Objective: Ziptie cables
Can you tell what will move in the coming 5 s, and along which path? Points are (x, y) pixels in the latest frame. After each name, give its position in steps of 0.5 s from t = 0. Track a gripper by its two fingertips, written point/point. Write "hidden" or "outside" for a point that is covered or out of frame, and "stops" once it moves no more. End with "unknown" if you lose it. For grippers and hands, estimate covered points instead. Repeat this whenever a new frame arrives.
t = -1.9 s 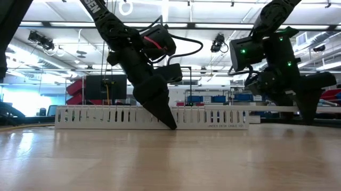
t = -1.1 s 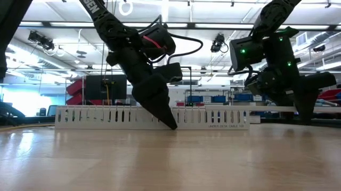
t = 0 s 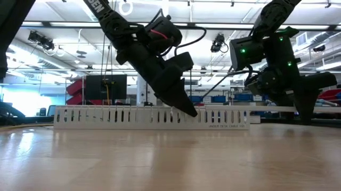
white slotted cable duct: (152, 117) (152, 117) (153, 117) (151, 117) (149, 117) (147, 117) stops
white duct cover strip: (285, 109) (284, 109) (276, 109) (277, 109) (279, 109) (280, 109) (280, 109) (279, 109) (278, 109) (276, 108) (275, 108)
black zip tie: (213, 89) (209, 87) (192, 93) hidden hidden hidden hidden hidden hidden hidden hidden
bundle of yellow and green cables: (42, 125) (43, 125) (53, 123) (49, 123) (45, 123) (40, 124) stops
robot's left gripper: (193, 116)/(196, 115) (191, 115)/(194, 117) (180, 115)/(185, 122) (179, 112)/(184, 122) (185, 115)/(188, 123) (187, 118)/(190, 123) (189, 117)/(192, 120) (189, 117)/(191, 120) (189, 117)/(191, 120) (189, 117)/(191, 120) (186, 117)/(189, 122)
robot's right gripper: (306, 124)/(292, 123) (306, 124)/(291, 123) (304, 124)/(290, 123) (304, 124)/(290, 123) (306, 124)/(291, 124) (305, 124)/(290, 124) (302, 125)/(288, 125) (300, 125)/(286, 125) (300, 125)/(285, 125) (294, 125)/(280, 126) (297, 124)/(283, 126)

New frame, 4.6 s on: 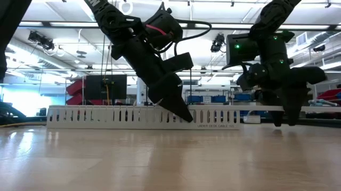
white slotted cable duct: (143, 117) (145, 117) (146, 118) (147, 118) (147, 118) (150, 116) (157, 112) (163, 110) (166, 117) (170, 118) (173, 117)
bundle of yellow and green cables: (37, 124) (38, 124) (40, 124) (41, 124) (41, 124) (43, 122) (48, 118) (53, 116) (54, 124) (58, 124) (60, 124)
robot's left gripper: (188, 117)/(191, 120) (185, 117)/(188, 123) (177, 115)/(177, 122) (166, 119)/(164, 125) (166, 119)/(166, 124) (169, 118)/(168, 122) (177, 114)/(177, 117) (183, 110)/(185, 112) (179, 112)/(179, 115) (162, 121)/(160, 124) (164, 121)/(163, 123)
robot's right gripper: (295, 125)/(281, 126) (297, 124)/(283, 126) (299, 124)/(285, 126) (299, 124)/(285, 126) (298, 124)/(284, 126) (294, 124)/(281, 126) (285, 124)/(272, 126) (282, 124)/(270, 126) (288, 123)/(275, 126) (292, 123)/(279, 126) (292, 124)/(279, 126)

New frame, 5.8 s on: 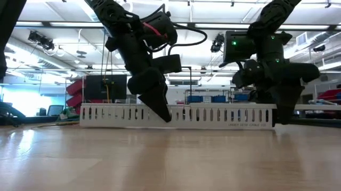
white slotted cable duct: (177, 116) (177, 117) (176, 117) (176, 117) (175, 117) (173, 117) (172, 117) (168, 117) (164, 117) (157, 117) (155, 118)
white duct cover strip: (277, 107) (277, 107) (277, 107) (277, 107) (276, 107) (274, 107) (272, 106) (270, 106) (269, 106) (266, 108) (264, 108)
bundle of yellow and green cables: (63, 123) (62, 124) (62, 124) (62, 124) (62, 124) (61, 124) (60, 124) (58, 124) (56, 124) (49, 124) (45, 125)
robot's left gripper: (171, 117)/(170, 119) (176, 113)/(176, 116) (182, 110)/(182, 112) (181, 110)/(181, 112) (183, 110)/(183, 111) (184, 109)/(185, 110) (180, 111)/(181, 113) (178, 112)/(177, 115) (177, 113)/(177, 115) (175, 115)/(174, 117) (169, 119)/(168, 120)
robot's right gripper: (283, 123)/(271, 126) (283, 123)/(271, 126) (284, 123)/(272, 126) (284, 123)/(272, 126) (282, 123)/(270, 126) (276, 122)/(265, 126) (282, 122)/(270, 126) (273, 123)/(261, 125) (265, 125)/(248, 122) (275, 127)/(255, 122) (304, 126)/(281, 123)

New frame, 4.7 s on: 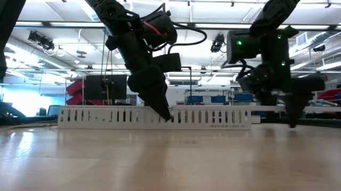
robot's left gripper: (169, 118)/(168, 120) (169, 119)/(168, 120) (169, 118)/(168, 120) (165, 118)/(163, 120) (151, 115)/(148, 116) (152, 118)/(150, 120) (155, 117)/(154, 118) (159, 116)/(158, 116) (161, 118)/(160, 119) (163, 118)/(163, 119) (164, 118)/(164, 119)
robot's right gripper: (290, 127)/(268, 122) (301, 126)/(280, 123) (298, 126)/(282, 124) (298, 126)/(283, 124) (297, 126)/(283, 124) (296, 126)/(281, 124) (295, 126)/(280, 124) (292, 126)/(278, 125) stops

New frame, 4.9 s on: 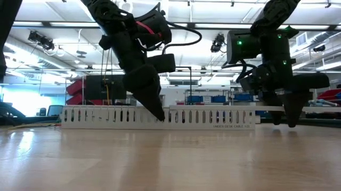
robot's left gripper: (164, 118)/(164, 119) (166, 117)/(166, 118) (167, 116)/(167, 117) (170, 115)/(170, 116) (169, 118)/(169, 118) (168, 118)/(169, 119) (169, 117)/(170, 118) (171, 117)/(172, 117) stops
robot's right gripper: (291, 126)/(276, 125) (288, 126)/(273, 125) (286, 126)/(272, 125) (286, 126)/(271, 125) (286, 126)/(272, 125) (286, 126)/(272, 125) (286, 126)/(272, 125) (285, 126)/(272, 125) (285, 126)/(271, 125) (281, 126)/(267, 125) (280, 126)/(267, 125)

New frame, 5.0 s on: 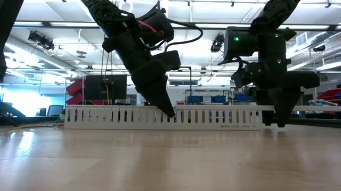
white slotted cable duct: (163, 117) (164, 117) (167, 115) (169, 115) (172, 117) (172, 117) (176, 116) (178, 116) (180, 117) (183, 117) (183, 117)
bundle of yellow and green cables: (51, 125) (53, 125) (58, 122) (60, 121) (62, 125) (62, 125) (65, 123) (67, 123) (69, 125) (72, 125) (72, 125)
robot's left gripper: (171, 116)/(173, 116) (172, 116)/(175, 115) (176, 112)/(180, 112) (177, 111)/(181, 111) (169, 118)/(168, 119) (168, 118)/(168, 120) (170, 117)/(170, 118) (175, 114)/(176, 114) (172, 116)/(172, 117) (162, 121)/(160, 123) (164, 120)/(162, 122)

